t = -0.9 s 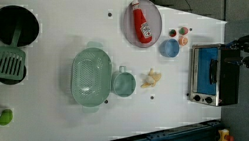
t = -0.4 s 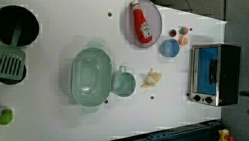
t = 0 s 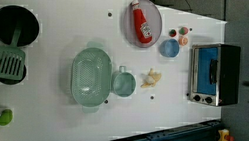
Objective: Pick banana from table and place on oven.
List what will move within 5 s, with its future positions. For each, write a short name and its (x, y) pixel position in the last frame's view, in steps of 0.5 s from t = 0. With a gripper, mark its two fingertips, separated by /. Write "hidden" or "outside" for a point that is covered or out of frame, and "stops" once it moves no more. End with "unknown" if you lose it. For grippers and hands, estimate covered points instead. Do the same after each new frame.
peeled toy banana: (151, 79) (151, 79) (151, 79) (151, 79) (152, 80) (156, 74) (176, 70) (215, 63) (244, 62) (246, 76) (237, 78)
black robot gripper: outside outside (165, 70)/(175, 82) (152, 72)/(162, 84) (145, 78)/(152, 86) (150, 75)/(156, 80) (170, 72)/(177, 77) (211, 62)/(213, 67) (240, 60)/(241, 65) (243, 75)/(245, 80) (234, 76)/(240, 85)

